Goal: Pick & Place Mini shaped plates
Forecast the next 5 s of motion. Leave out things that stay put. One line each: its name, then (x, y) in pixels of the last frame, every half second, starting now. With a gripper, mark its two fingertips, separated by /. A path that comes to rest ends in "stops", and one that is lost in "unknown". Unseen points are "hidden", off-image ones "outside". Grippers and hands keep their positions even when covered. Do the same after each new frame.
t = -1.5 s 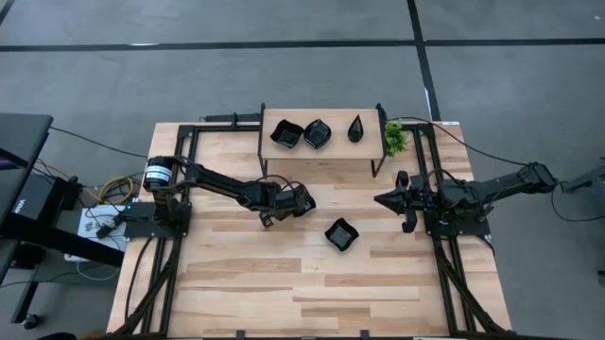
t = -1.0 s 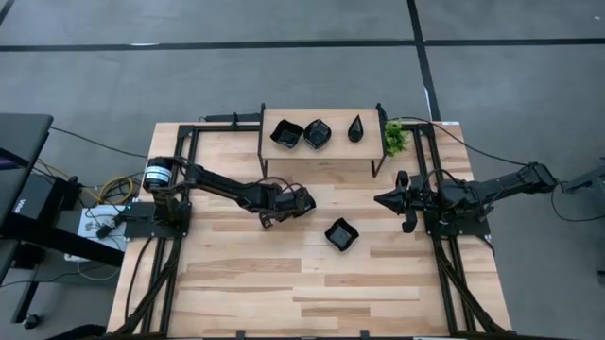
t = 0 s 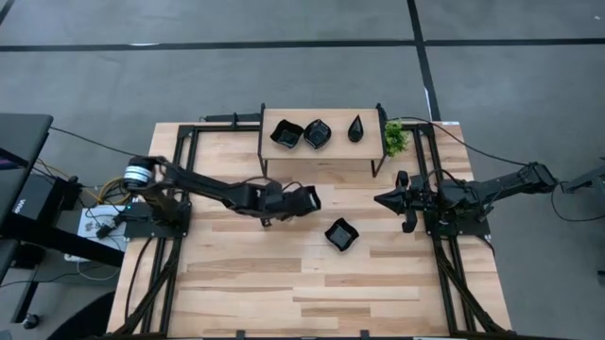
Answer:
black square mini plate: (305, 200) (300, 172) (290, 124) (289, 117) (291, 115) (292, 113) (290, 109) (282, 104) (289, 115) (289, 126) (287, 131)
robot's left gripper: (300, 209)/(300, 209) (297, 180)/(297, 180) (289, 134)/(289, 134) (287, 128)/(287, 128) (294, 130)/(295, 130) (293, 127)/(293, 126) (294, 123)/(294, 123) (287, 116)/(287, 116) (294, 129)/(294, 128) (282, 139)/(283, 138) (283, 142)/(283, 141)

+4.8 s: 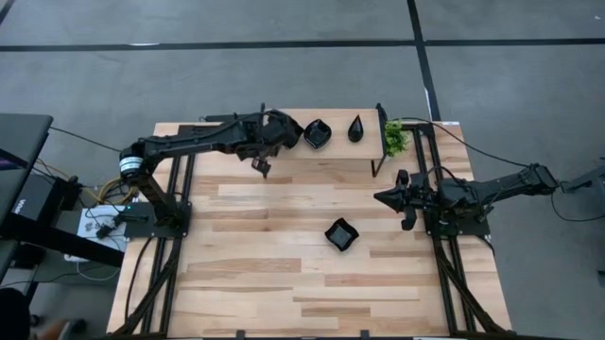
robot's left gripper: (281, 140)/(281, 140) (284, 140)/(285, 140) (288, 142)/(288, 142) (285, 145)/(285, 144) (286, 144)/(286, 144) (287, 144)/(287, 143) (288, 144)/(288, 144) (287, 144)/(288, 143) (285, 147)/(288, 143) (282, 143)/(286, 139) (281, 161)/(286, 162)
robot's right gripper: (373, 196)/(373, 196) (373, 196)/(373, 196) (373, 196)/(373, 196) (373, 196)/(373, 196) (373, 196)/(373, 196) (373, 196)/(373, 196) (373, 196)/(373, 196) (373, 196)/(373, 196) (373, 198)/(373, 198) (373, 198)/(373, 198) (374, 217)/(374, 217)

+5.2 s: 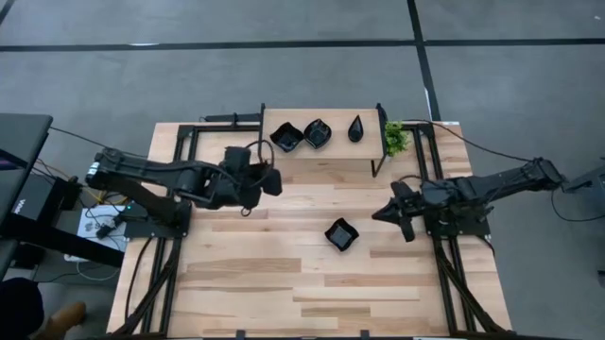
black square mini plate: (341, 234) (341, 234) (341, 234) (341, 234) (340, 234) (332, 230) (312, 213) (298, 216) (286, 229) (286, 235) (286, 237)
robot's left gripper: (269, 163)/(274, 164) (246, 177)/(250, 179) (241, 183)/(245, 185) (241, 184)/(245, 185) (241, 184)/(245, 185) (242, 185)/(246, 187) (244, 187)/(248, 189) (251, 195)/(255, 197) (252, 204)/(255, 206) (251, 209)/(254, 211) (251, 209)/(254, 211)
robot's right gripper: (372, 218)/(372, 218) (357, 218)/(357, 218) (352, 231)/(353, 228) (347, 233)/(350, 229) (348, 231)/(348, 230) (339, 227)/(339, 227) (321, 196)/(321, 196) (306, 211)/(306, 211) (293, 226)/(293, 226) (295, 228)/(295, 228) (294, 231)/(294, 231)

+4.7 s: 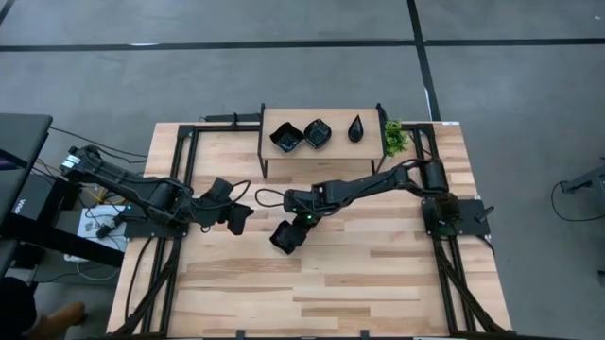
robot's left gripper: (251, 209)/(254, 211) (251, 209)/(254, 211) (252, 209)/(255, 212) (267, 225)/(270, 228) (283, 227)/(287, 229) (278, 228)/(282, 230) (278, 225)/(282, 227) (276, 225)/(280, 227) stops
robot's right gripper: (295, 231)/(295, 231) (293, 233)/(294, 231) (305, 220)/(308, 214) (347, 213)/(348, 208) (362, 208)/(363, 203) (363, 209)/(363, 203) (366, 203)/(366, 197) (378, 201)/(376, 196) stops

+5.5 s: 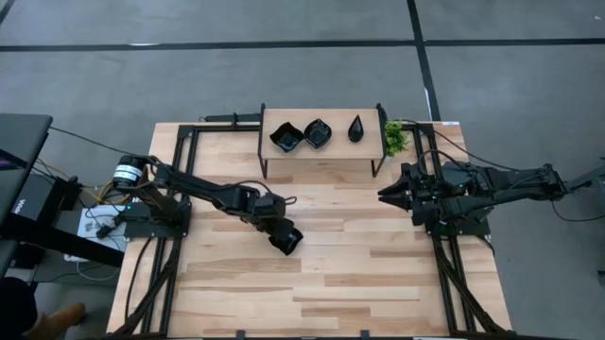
black square mini plate: (285, 239) (291, 204) (293, 148) (287, 131) stops
robot's left gripper: (279, 231)/(279, 231) (286, 201)/(286, 201) (287, 144)/(287, 144) (282, 128)/(282, 128) (276, 123)/(276, 123) stops
robot's right gripper: (377, 199)/(376, 194) (381, 195)/(380, 189) (386, 190)/(385, 186) stops

